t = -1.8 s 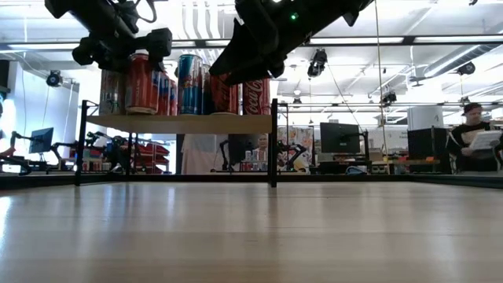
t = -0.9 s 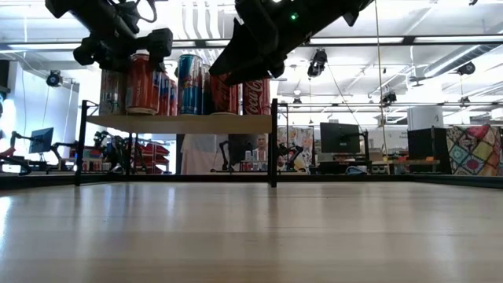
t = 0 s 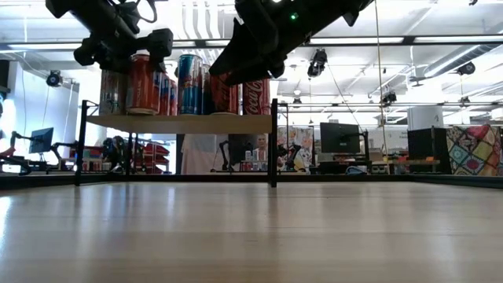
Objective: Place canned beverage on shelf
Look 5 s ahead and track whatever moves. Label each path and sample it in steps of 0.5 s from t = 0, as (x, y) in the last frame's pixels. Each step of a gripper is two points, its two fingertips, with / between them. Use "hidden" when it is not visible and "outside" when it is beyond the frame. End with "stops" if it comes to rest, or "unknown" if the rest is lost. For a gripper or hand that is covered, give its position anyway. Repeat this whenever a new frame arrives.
robot's left gripper: (138, 71)/(163, 69) (140, 74)/(166, 73) (143, 68)/(169, 67) (144, 63)/(170, 62) (149, 51)/(173, 48) (154, 19)/(171, 16) (143, 44)/(148, 38) (141, 59)/(141, 59) (144, 74)/(144, 74) (142, 73)/(142, 73) (138, 69)/(138, 69)
robot's right gripper: (215, 72)/(227, 82) (215, 72)/(228, 82) (215, 72)/(228, 82) (215, 72)/(228, 83) (210, 57)/(224, 71) (211, 32)/(221, 49) (221, 29)/(225, 34) (239, 48)/(239, 48) (245, 55)/(245, 55) (247, 57)/(247, 57) (248, 59)/(248, 59)

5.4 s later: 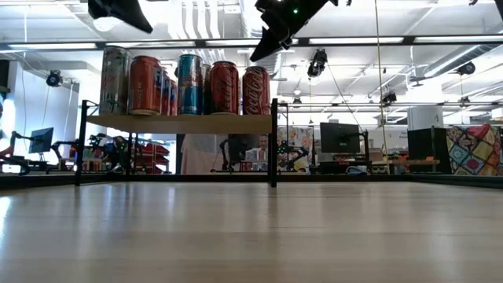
robot's left gripper: (150, 33)/(150, 33) (157, 38)/(157, 38) (145, 49)/(145, 49) (142, 43)/(142, 43) (137, 54)/(137, 54) (150, 47)/(150, 47) (152, 52)/(152, 52) (151, 57)/(151, 57) (150, 57)/(150, 57) (150, 52)/(150, 52) (153, 50)/(153, 50)
robot's right gripper: (252, 60)/(252, 60) (248, 44)/(248, 44) (221, 34)/(221, 34) (198, 32)/(198, 32) (190, 30)/(190, 30) (189, 31)/(189, 31) (190, 34)/(190, 34) (191, 34)/(191, 34) (191, 35)/(191, 35) (193, 32)/(193, 32) (215, 19)/(215, 19)

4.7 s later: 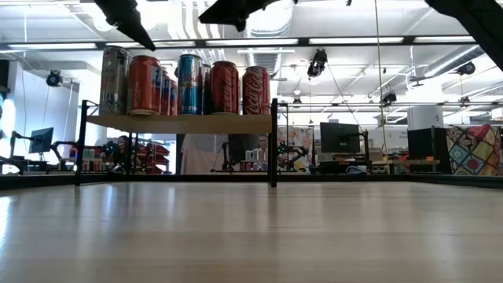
robot's left gripper: (153, 50)/(153, 50) (151, 52)/(151, 52) (145, 56)/(145, 56) (147, 54)/(147, 54) (146, 30)/(146, 30) (136, 59)/(136, 59) (136, 62)/(136, 62) (131, 60)/(131, 60) (127, 50)/(127, 50) (125, 35)/(125, 35) (139, 43)/(139, 43)
robot's right gripper: (201, 20)/(201, 20) (219, 24)/(219, 24) (221, 26)/(221, 26) (227, 23)/(227, 23) (235, 21)/(235, 21) (235, 21)/(235, 21) (235, 21)/(235, 21) (235, 21)/(235, 21) (238, 23)/(238, 23) (237, 28)/(237, 28) (226, 32)/(226, 32)

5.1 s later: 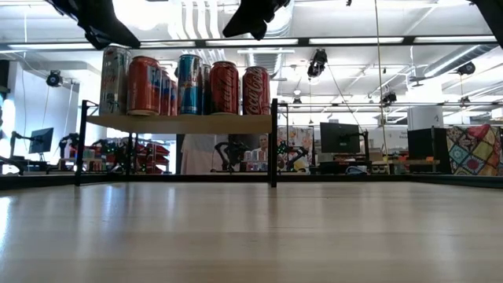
robot's left gripper: (138, 45)/(138, 45) (140, 61)/(140, 61) (139, 66)/(139, 66) (141, 63)/(141, 63) (141, 36)/(141, 36) (148, 34)/(148, 34) (141, 42)/(141, 42) (136, 49)/(136, 49) (136, 60)/(136, 60) (154, 42)/(154, 42) (159, 50)/(159, 50)
robot's right gripper: (227, 33)/(227, 33) (235, 22)/(235, 22) (238, 27)/(238, 27) (239, 28)/(239, 28) (239, 28)/(239, 29) (234, 23)/(234, 23) (205, 30)/(205, 30) (184, 36)/(184, 36) (168, 29)/(168, 29) (183, 34)/(183, 34) (253, 35)/(253, 35)

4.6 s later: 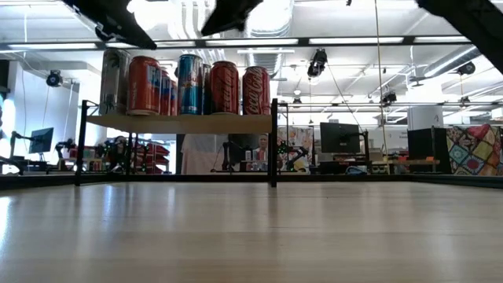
robot's left gripper: (155, 47)/(155, 47) (159, 50)/(159, 50) (166, 53)/(166, 53) (155, 51)/(155, 51) (151, 55)/(151, 55) (153, 41)/(153, 41) (158, 60)/(158, 60) (150, 55)/(150, 55) (154, 58)/(154, 58) (148, 54)/(148, 54) (144, 56)/(144, 56)
robot's right gripper: (201, 34)/(201, 34) (260, 38)/(260, 38) (271, 43)/(271, 43) (264, 40)/(264, 40) (260, 38)/(260, 38) (260, 40)/(260, 40) stops

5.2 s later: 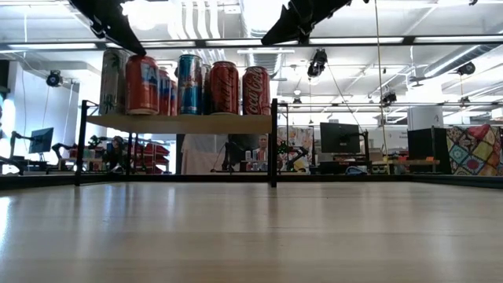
robot's left gripper: (144, 55)/(144, 55) (145, 58)/(145, 58) (151, 47)/(151, 47) (152, 57)/(152, 57) (149, 59)/(149, 59) (148, 59)/(148, 59) (147, 58)/(147, 58) (147, 49)/(147, 49) (132, 46)/(132, 46) (128, 59)/(128, 59) (143, 46)/(143, 46)

